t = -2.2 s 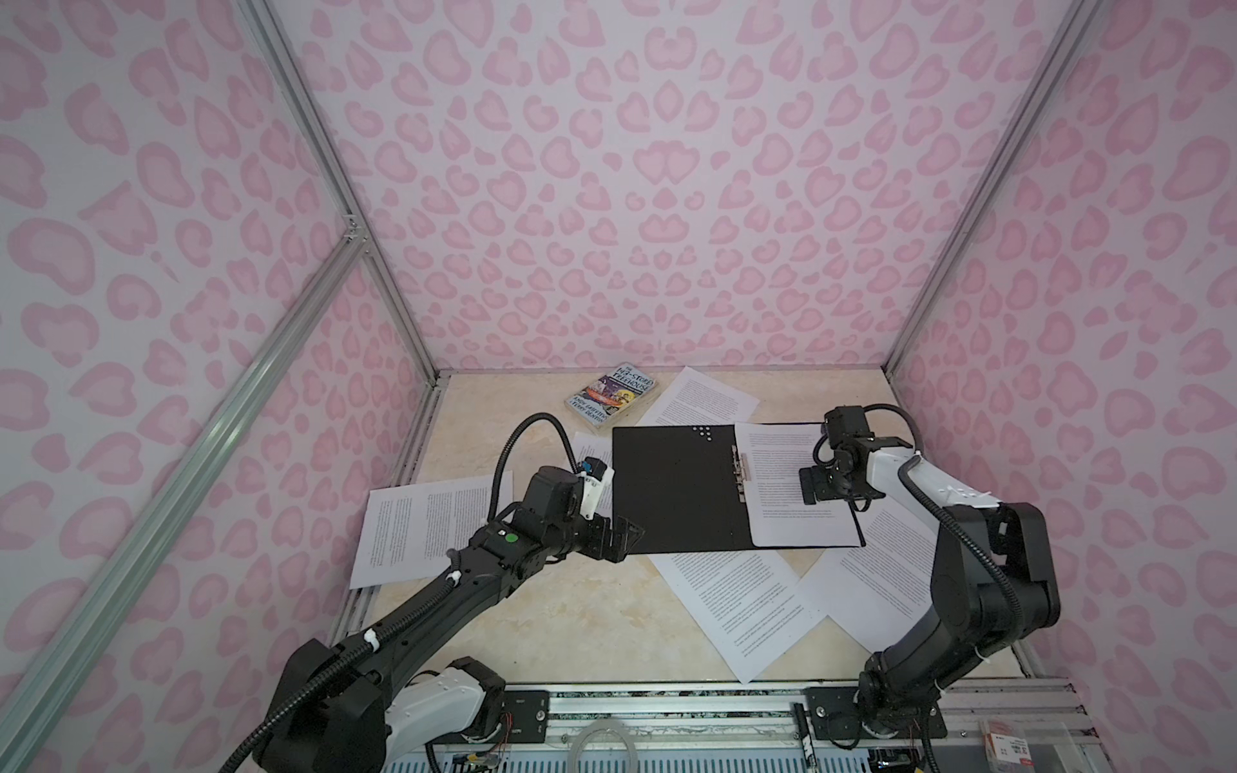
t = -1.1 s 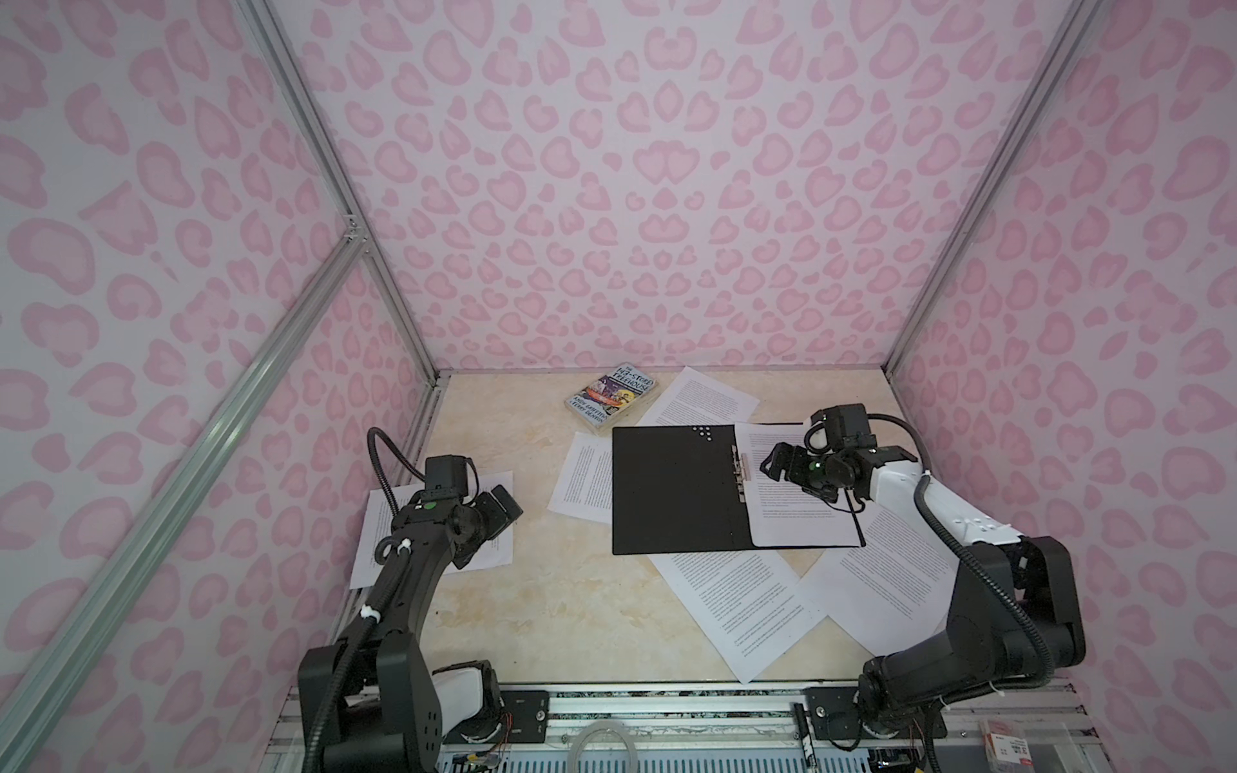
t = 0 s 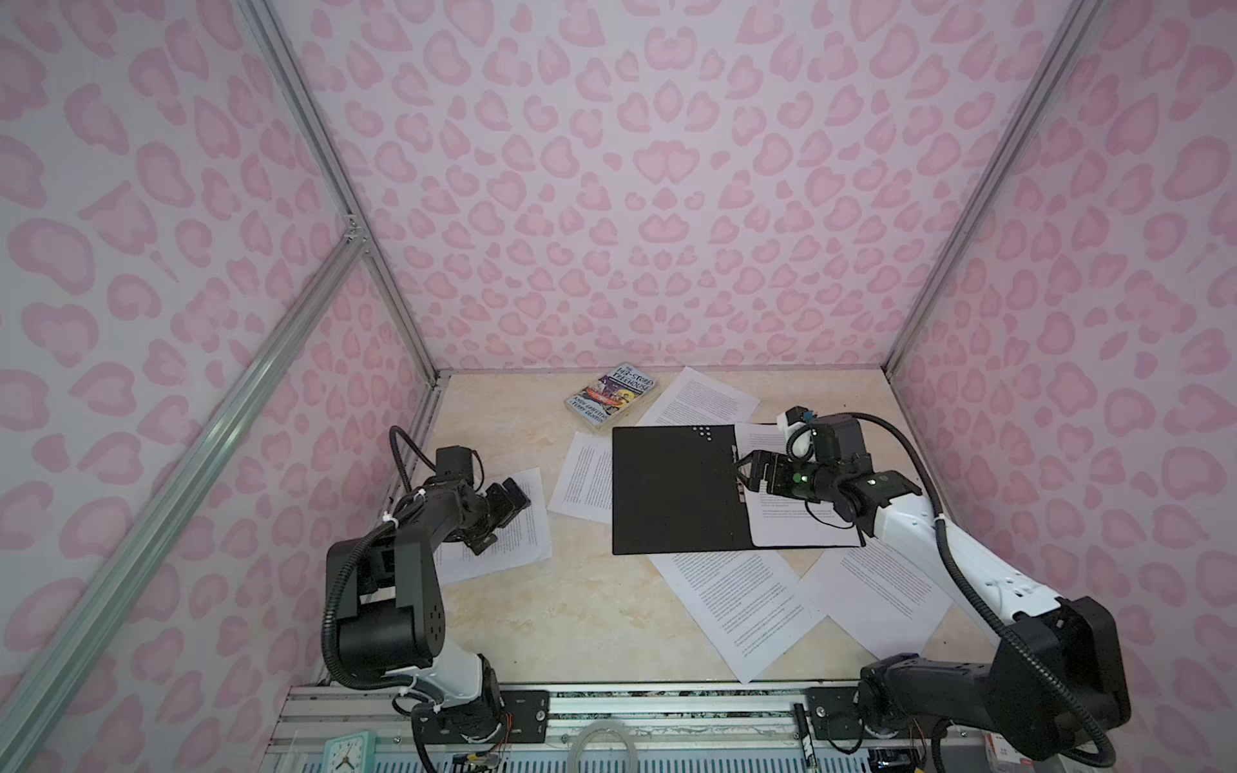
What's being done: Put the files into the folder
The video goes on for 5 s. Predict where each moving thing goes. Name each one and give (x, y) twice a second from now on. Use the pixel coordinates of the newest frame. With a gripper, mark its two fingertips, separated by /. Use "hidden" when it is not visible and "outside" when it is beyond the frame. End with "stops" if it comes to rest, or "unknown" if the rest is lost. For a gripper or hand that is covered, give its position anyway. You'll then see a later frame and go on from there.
white printed paper sheet: (470, 530) (478, 534) (479, 535) (498, 555) (525, 572) (526, 576) (528, 575) (534, 573) (569, 550) stops
robot's left gripper: (498, 536)/(530, 503) (503, 491)/(531, 456) (439, 556)/(465, 514) (468, 589)/(492, 543) (527, 596)/(555, 553) (536, 535)/(567, 499) (515, 594)/(550, 557) (521, 607)/(560, 573) (586, 566)/(621, 533) (549, 533)/(583, 501) (506, 567)/(540, 533)
robot's right gripper: (734, 467)/(771, 474) (710, 469)/(746, 476) (704, 484)/(739, 489) (700, 487)/(734, 493) (675, 483)/(709, 487) (640, 497)/(676, 494) (641, 506)/(677, 503) (640, 505)/(675, 501) (640, 507)/(676, 503) (634, 519)/(664, 513) (609, 544)/(622, 539)

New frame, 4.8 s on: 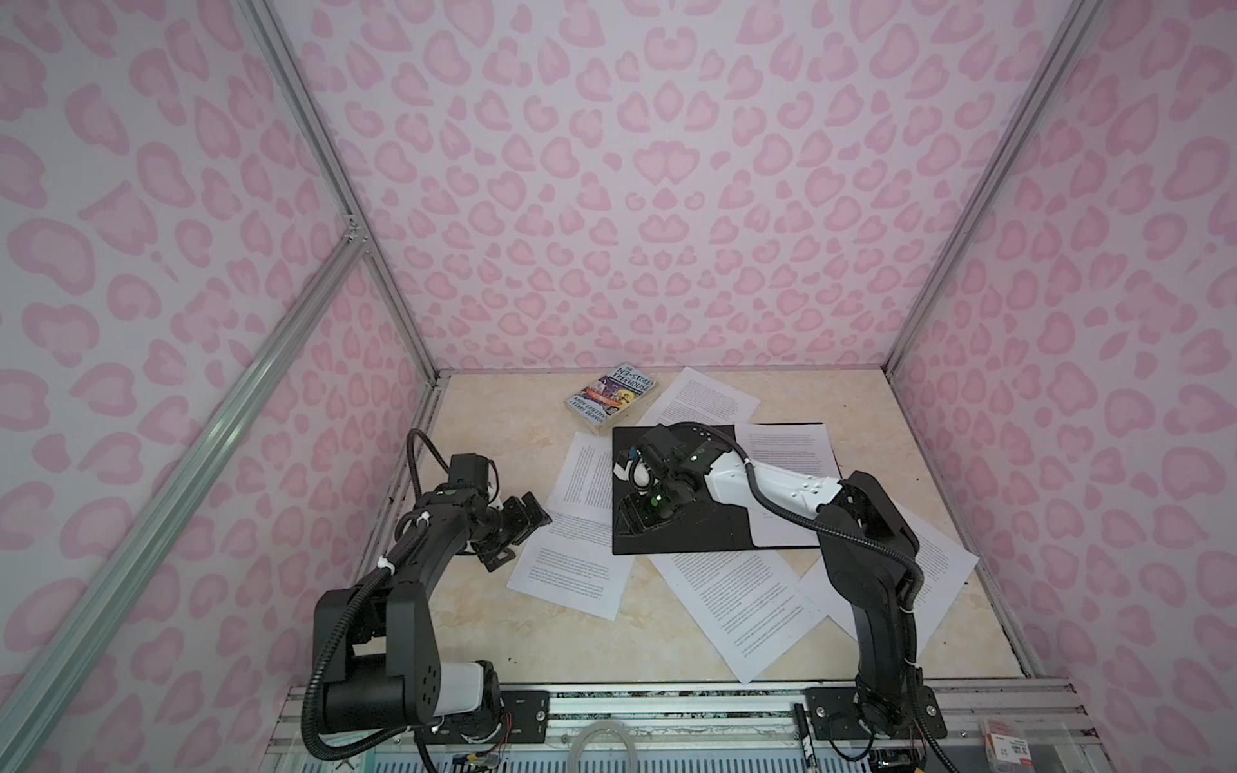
white printed paper sheet: (576, 547) (576, 547) (577, 547) (580, 546) (582, 542) (582, 540) (582, 541) (582, 543) (583, 539) (576, 531) (526, 495)
robot's left gripper: (515, 553)/(550, 520) (506, 579)/(540, 544) (510, 581)/(540, 543) (530, 582)/(554, 542) (542, 572)/(558, 530) (541, 561)/(555, 518) (535, 545)/(551, 503) (534, 559)/(548, 528) (537, 548)/(537, 547) (529, 539)/(530, 538) (506, 491)/(507, 490)
robot's right gripper: (616, 532)/(638, 524) (614, 554)/(624, 549) (615, 559)/(624, 556) (613, 562)/(622, 558) (613, 562)/(621, 559) (613, 561)/(622, 558) (614, 560)/(622, 558) (614, 561)/(621, 559) (614, 557)/(623, 555) (634, 464)/(668, 464) (696, 431)/(733, 437)

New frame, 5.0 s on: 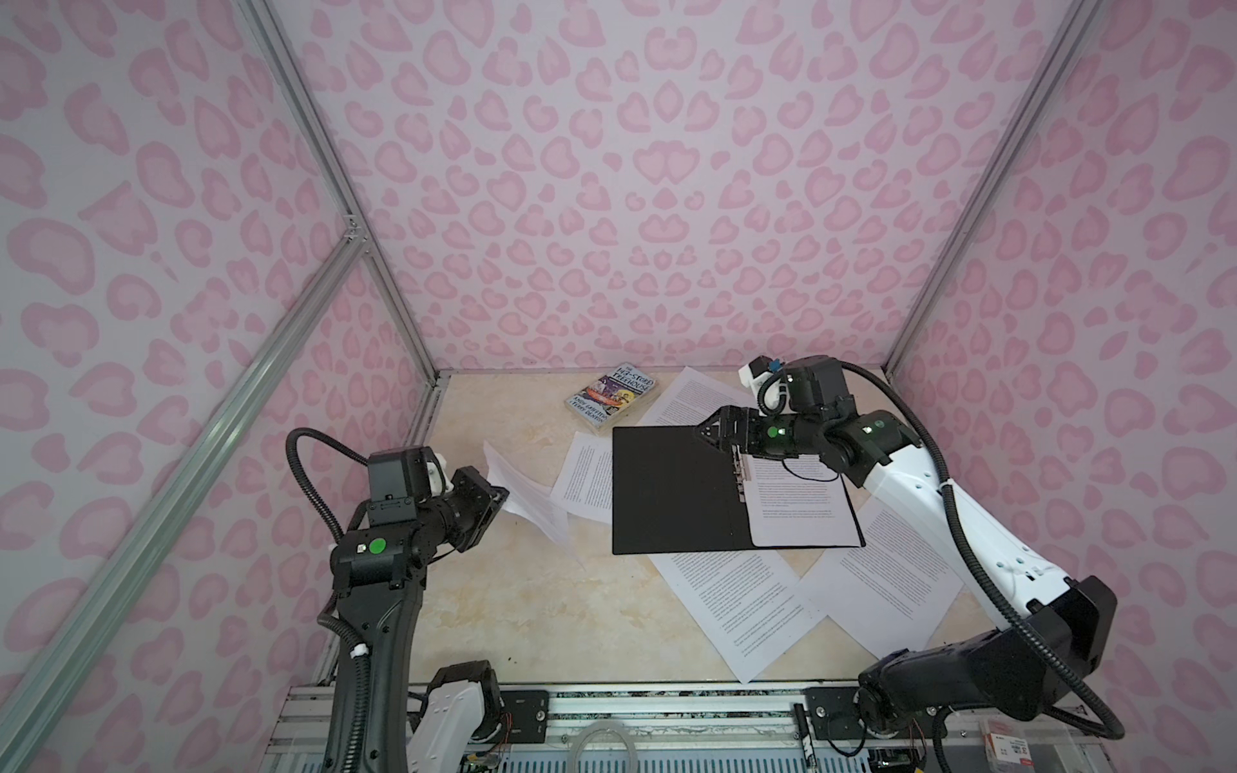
white printed paper sheet: (526, 495) (558, 461) (663, 424) (749, 443) (740, 470) (722, 472) stops
robot's left gripper: (506, 491)/(507, 490) (548, 419)/(548, 418) (688, 365)/(689, 364) (754, 399)/(754, 398) (689, 461)/(690, 461) (659, 478)/(659, 477) (660, 483)/(661, 482) (663, 486)/(663, 486) (665, 487)/(666, 487) (670, 483)/(670, 483) (673, 473)/(673, 473)
robot's right gripper: (696, 431)/(733, 437) (746, 432)/(783, 449) (791, 416)/(824, 443) (814, 412)/(844, 444) (782, 455)/(814, 484) (746, 485)/(778, 510) (731, 486)/(758, 506) (725, 483)/(747, 500) (722, 483)/(740, 501) (717, 489)/(734, 510) (716, 487)/(733, 510)

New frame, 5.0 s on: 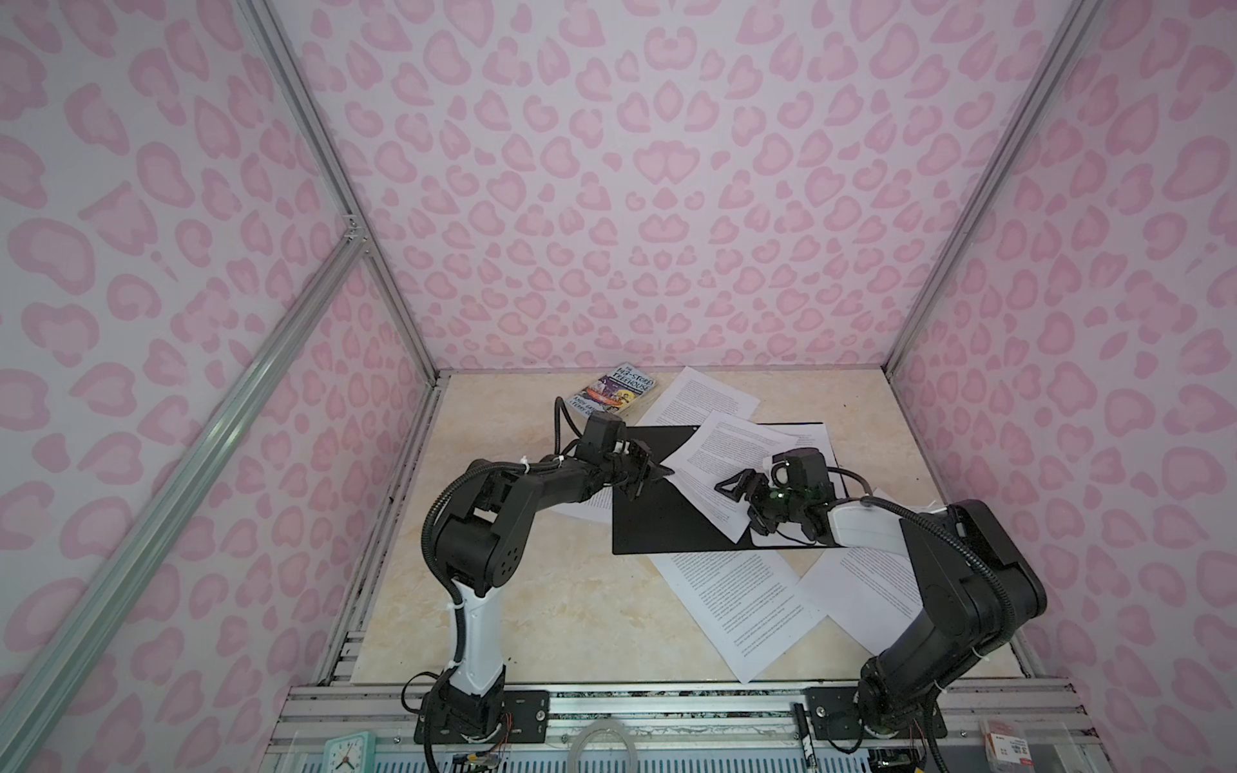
white printed paper sheet: (727, 472) (728, 468) (729, 465) (744, 454) (769, 470) (797, 470) (803, 471) (794, 476) stops
robot's left gripper: (674, 472)/(674, 471) (676, 468)/(676, 467) (675, 470)/(675, 469) (672, 463)/(682, 439) (658, 443)/(679, 422) (626, 483)/(659, 479) (614, 481)/(647, 495) stops
robot's right gripper: (716, 486)/(732, 510) (717, 481)/(728, 504) (722, 483)/(728, 496) (741, 478)/(742, 479) (782, 494)/(783, 495) (825, 495)/(827, 495) (824, 497)/(825, 497) (817, 503)/(818, 503) (814, 508)/(815, 507) stops

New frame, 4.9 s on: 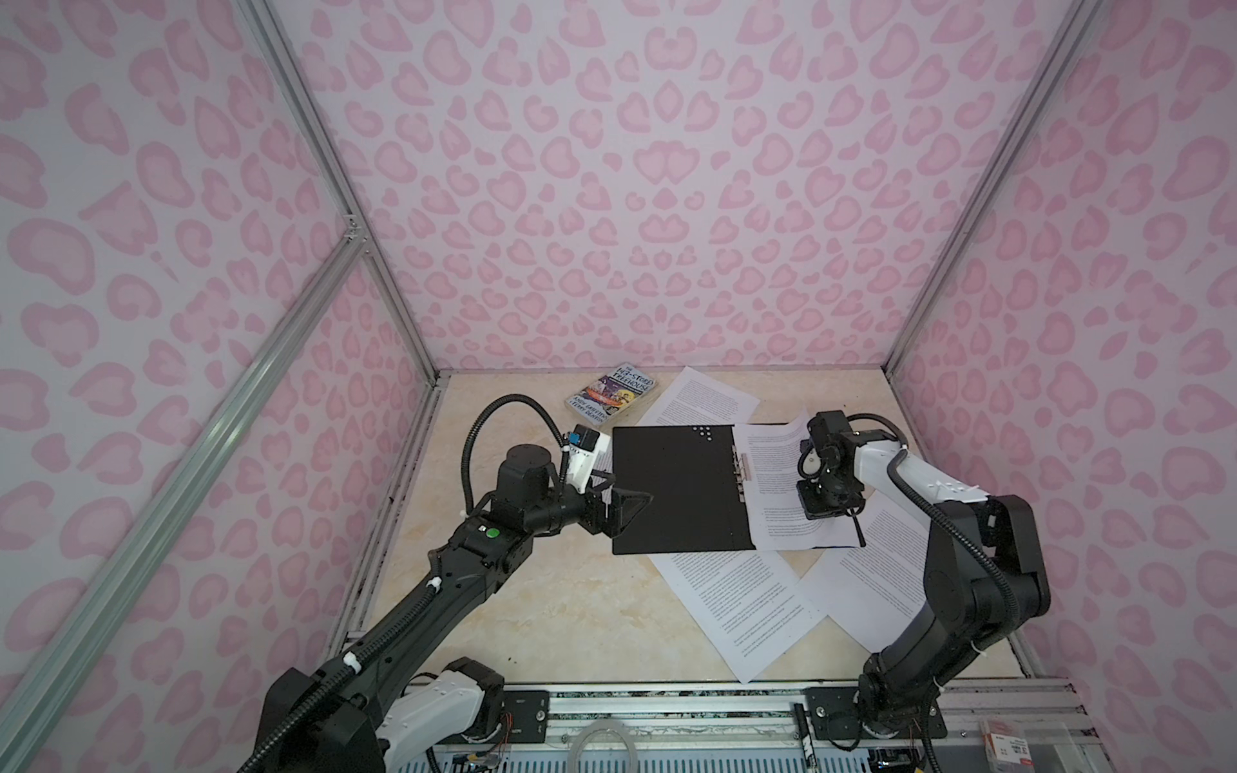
robot's left gripper: (616, 478)/(648, 497) (616, 478)/(649, 497) (617, 479)/(650, 497) (619, 480)/(651, 497) (619, 479)/(651, 497) (617, 479)/(650, 495) (572, 474)/(609, 472) (532, 509)/(562, 484) (550, 499)/(578, 475) (563, 510)/(584, 480) (558, 526)/(580, 494)
robot's right gripper: (818, 513)/(820, 513) (817, 511)/(819, 511) (818, 512)/(820, 512) (815, 513)/(816, 513) (804, 512)/(826, 512) (812, 496)/(862, 499) (796, 461)/(837, 466) (694, 508)/(721, 502) (688, 522)/(714, 517) (682, 522)/(705, 518) (680, 524)/(703, 520)

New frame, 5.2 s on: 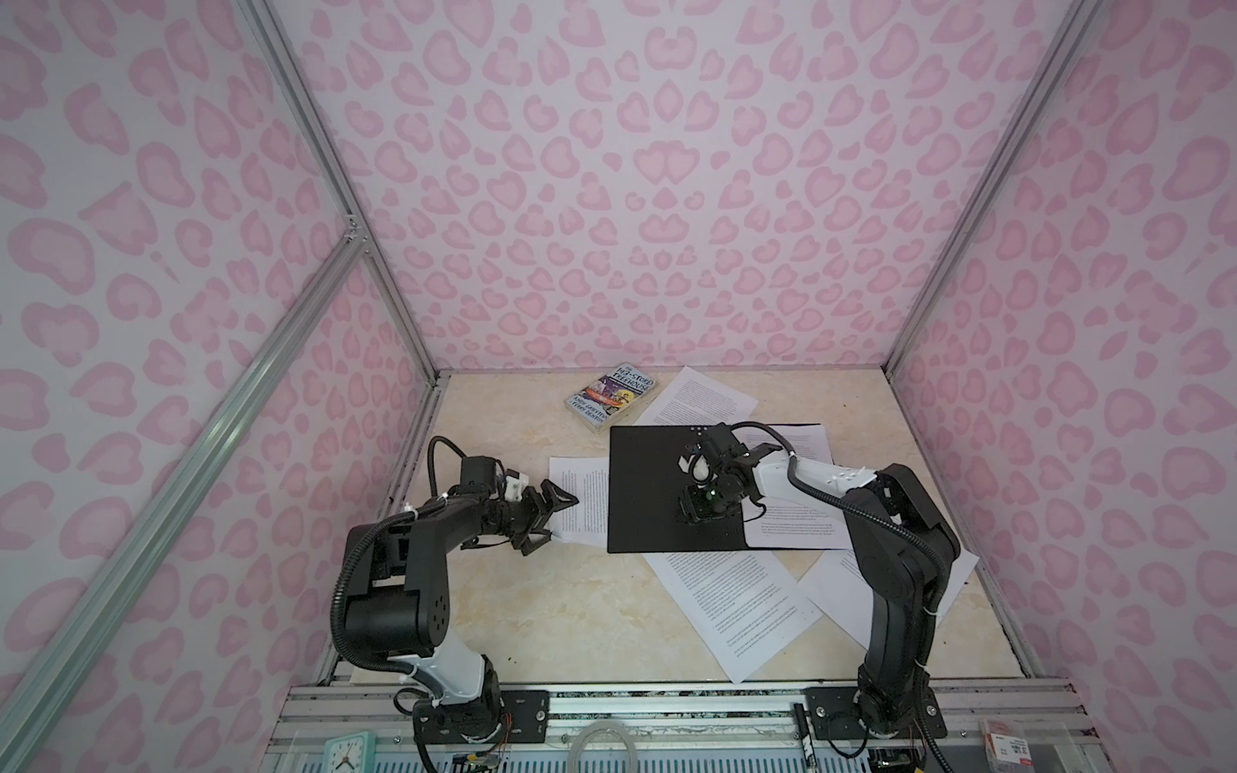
white printed paper sheet: (617, 501) (613, 506) (613, 506) (611, 506) (611, 506) (611, 507) (606, 509) (586, 489) (611, 434) (696, 410) (729, 446)
robot's left gripper: (554, 535)/(576, 502) (545, 555)/(570, 522) (529, 506)/(560, 478) (541, 470)/(577, 452) (547, 481)/(583, 465) (557, 509)/(582, 482) (566, 507)/(576, 495) (553, 469)/(553, 469) (567, 414)/(567, 413) (666, 389)/(667, 388) (676, 445)/(676, 444)
robot's right gripper: (677, 524)/(699, 521) (676, 525)/(697, 522) (675, 524)/(696, 520) (672, 526)/(693, 522) (673, 529)/(693, 525) (673, 529)/(693, 525) (676, 530)/(697, 527) (692, 455)/(731, 456) (764, 428)/(803, 445) (803, 441)/(840, 469) (777, 460)/(804, 493)

